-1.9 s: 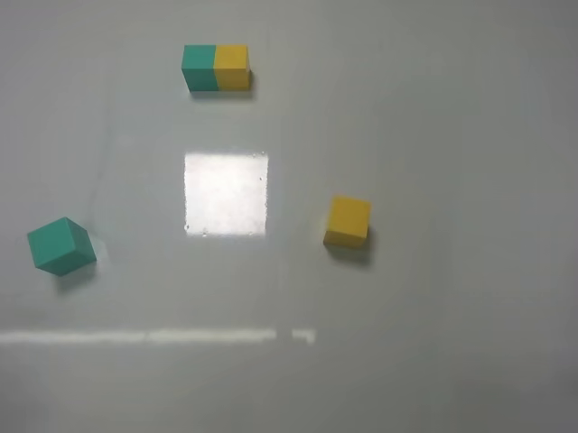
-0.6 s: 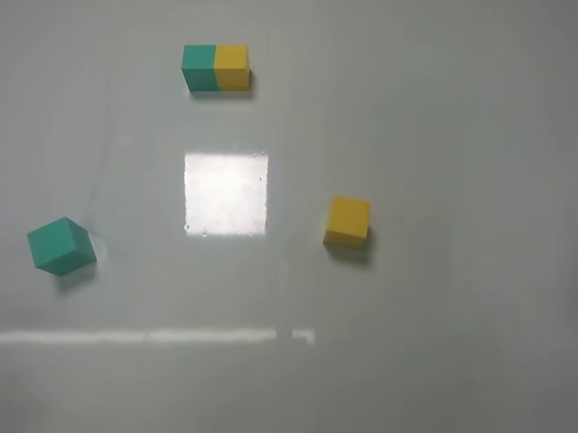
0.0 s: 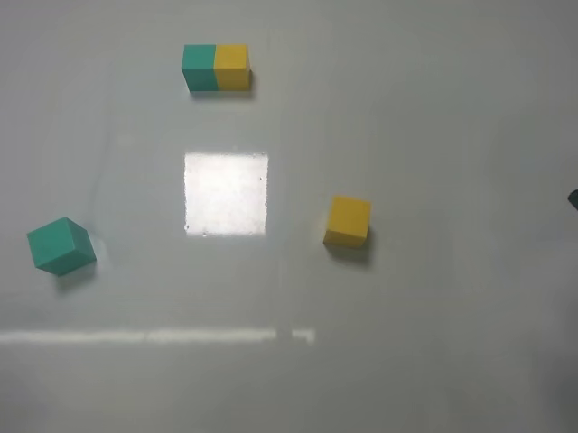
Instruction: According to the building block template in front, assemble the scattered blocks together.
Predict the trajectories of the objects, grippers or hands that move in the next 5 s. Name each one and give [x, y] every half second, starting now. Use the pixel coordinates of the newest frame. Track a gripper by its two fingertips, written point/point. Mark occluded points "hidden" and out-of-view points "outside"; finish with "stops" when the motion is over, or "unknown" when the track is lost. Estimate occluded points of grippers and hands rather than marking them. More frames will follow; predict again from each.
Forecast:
yellow cube: [348, 222] [348, 222] [348, 222] [348, 222] [348, 222] [348, 222] [345, 222] [232, 152] [121, 167] [94, 210] [95, 231]
black robot gripper: [568, 198]/[576, 144] [429, 218]/[449, 155] [350, 244]/[364, 164] [323, 254]/[331, 177] [325, 256]/[335, 183] [328, 257]/[340, 189] [329, 248]/[341, 201] [214, 187]/[225, 134] [108, 197]/[113, 145] [85, 237]/[85, 191] [87, 255]/[86, 212]

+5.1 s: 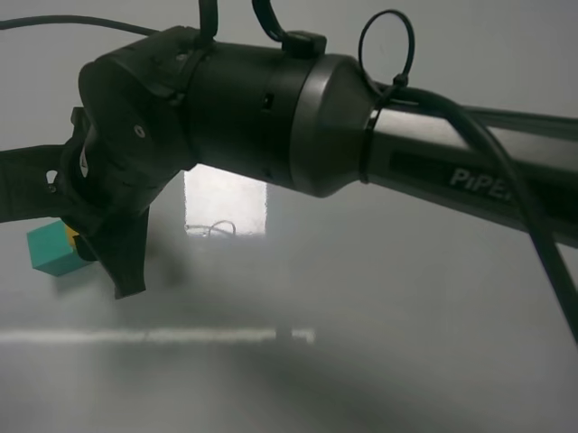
yellow cube: [96, 234] [106, 245] [98, 246] [92, 249] [89, 252] [86, 255] [85, 256] [85, 256] [85, 256] [86, 256] [101, 205]
teal cube: [61, 247] [60, 248] [59, 251] [56, 253] [50, 255] [44, 257] [44, 258] [43, 258] [43, 258] [45, 258] [56, 204]
black robot gripper: [88, 258]/[87, 215] [95, 269]/[95, 226] [85, 268]/[88, 226] [77, 270]/[82, 227] [73, 274]/[80, 231] [71, 281]/[79, 234] [65, 290]/[77, 225] [41, 288]/[56, 216] [34, 292]/[47, 220] [42, 294]/[53, 231] [56, 232]/[67, 185]

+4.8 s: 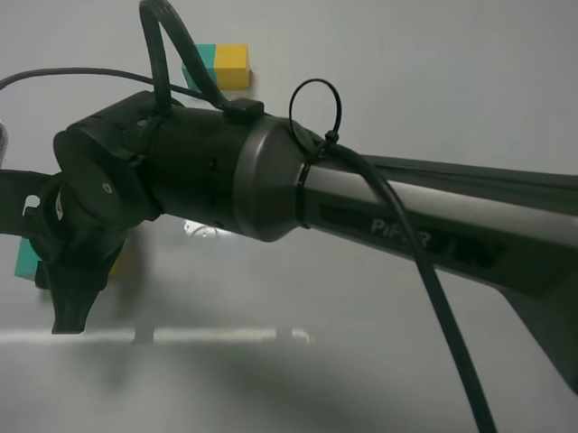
yellow cube: [88, 256] [121, 133] [204, 126] [198, 140] [193, 154] [191, 161] stops
teal cube: [47, 258] [74, 129] [167, 124] [161, 138] [156, 152] [154, 159] stops
black robot gripper: [45, 287]/[54, 240] [77, 155]/[89, 108] [176, 148]/[183, 111] [170, 162]/[178, 125] [164, 175]/[172, 138] [161, 184]/[171, 140] [216, 166]/[226, 116] [388, 98]/[395, 60] [561, 30]/[564, 4] outside outside

